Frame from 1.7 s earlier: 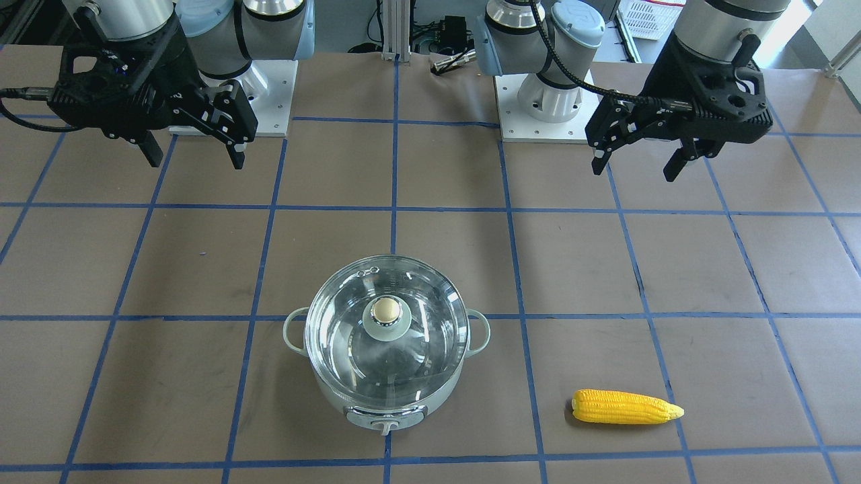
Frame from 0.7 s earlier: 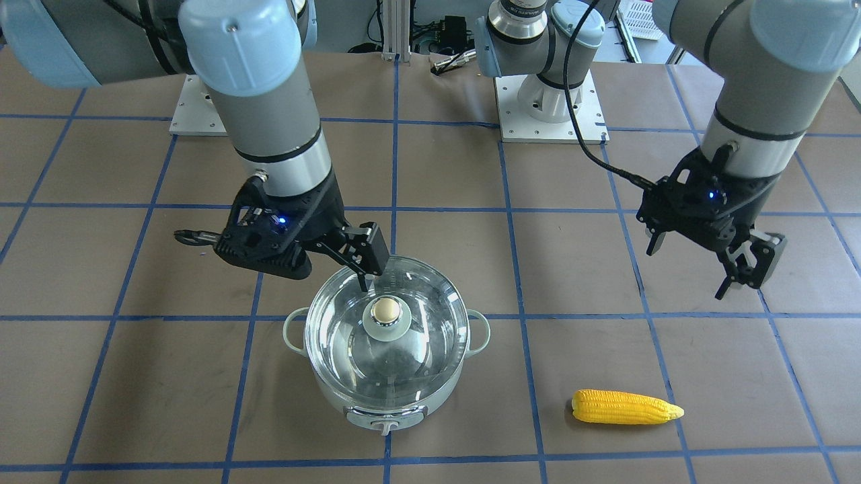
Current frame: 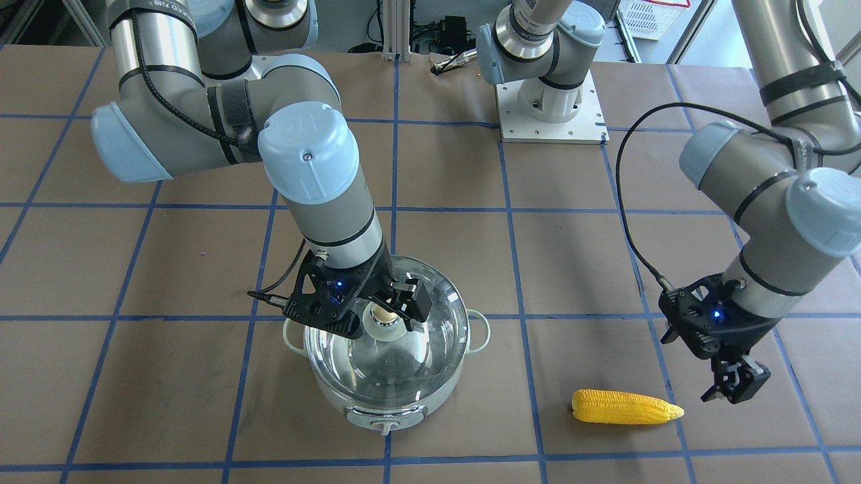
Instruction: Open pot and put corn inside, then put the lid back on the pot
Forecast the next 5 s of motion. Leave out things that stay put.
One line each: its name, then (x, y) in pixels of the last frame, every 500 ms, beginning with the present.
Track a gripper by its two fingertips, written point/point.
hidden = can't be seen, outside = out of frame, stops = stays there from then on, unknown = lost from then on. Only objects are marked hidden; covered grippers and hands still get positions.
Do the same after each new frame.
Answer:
glass pot lid with knob: (386, 331) (386, 331) (386, 330) (386, 328) (336, 314) (249, 291) (161, 269) (150, 267) stops
yellow corn cob: (626, 407) (626, 407) (626, 407) (626, 407) (628, 401) (631, 389) (635, 377) (561, 361) (478, 344) (394, 328) (385, 330)
robot's left gripper: (705, 394)/(667, 342) (692, 432)/(658, 380) (672, 441)/(641, 391) (664, 440)/(632, 391) (652, 441)/(622, 394) (641, 429)/(627, 406) (653, 394)/(638, 370) (580, 332)/(570, 313) (472, 323)/(464, 305) (405, 336)/(399, 318) (403, 347)/(398, 330)
robot's right gripper: (408, 323)/(352, 306) (412, 322)/(359, 306) (405, 318)/(366, 307) (400, 315)/(370, 308) (385, 304)/(352, 297) (272, 270)/(235, 266) (172, 246)/(132, 244) (163, 247)/(123, 246) stops

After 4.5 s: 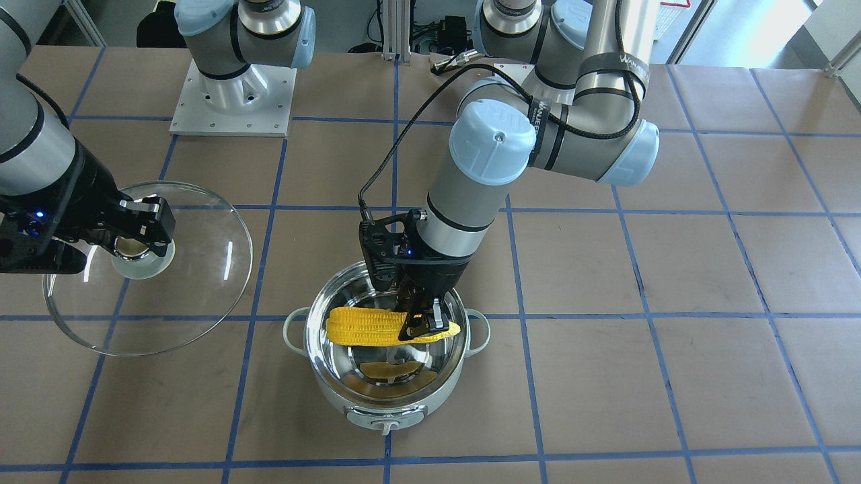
glass pot lid with knob: (148, 269) (152, 268) (156, 267) (165, 267) (253, 286) (341, 305) (395, 320) stops
robot's left gripper: (404, 337)/(398, 319) (403, 347)/(398, 330) (420, 356)/(399, 310) (443, 311)/(415, 263) (553, 266)/(499, 223) (633, 234)/(567, 213) (681, 213)/(616, 210) (678, 217)/(618, 224) (659, 221)/(601, 226) (650, 217)/(592, 221) (633, 214)/(572, 217)
robot's right gripper: (164, 248)/(125, 247) (165, 248)/(126, 247) (166, 248)/(126, 247) (175, 246)/(136, 244) (259, 263)/(223, 261) (381, 290)/(348, 287) (408, 307)/(377, 303) (403, 317)/(372, 311) (396, 318)/(365, 312) (402, 313)/(372, 307) (402, 310)/(372, 303)

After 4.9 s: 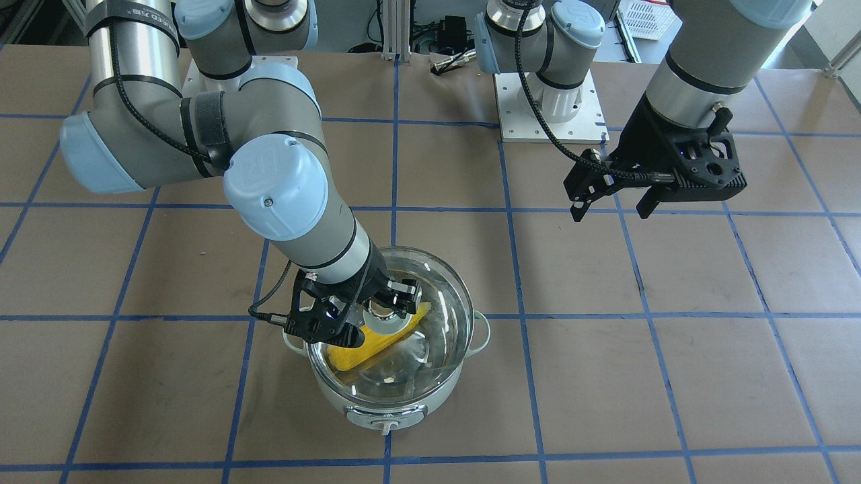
robot's right gripper: (403, 310)/(373, 304) (400, 309)/(370, 302) (400, 310)/(370, 302) (406, 310)/(363, 298) (403, 315)/(345, 303) (290, 270)/(221, 264) (192, 194)/(115, 187) (229, 177)/(150, 170) (235, 177)/(157, 170) stops

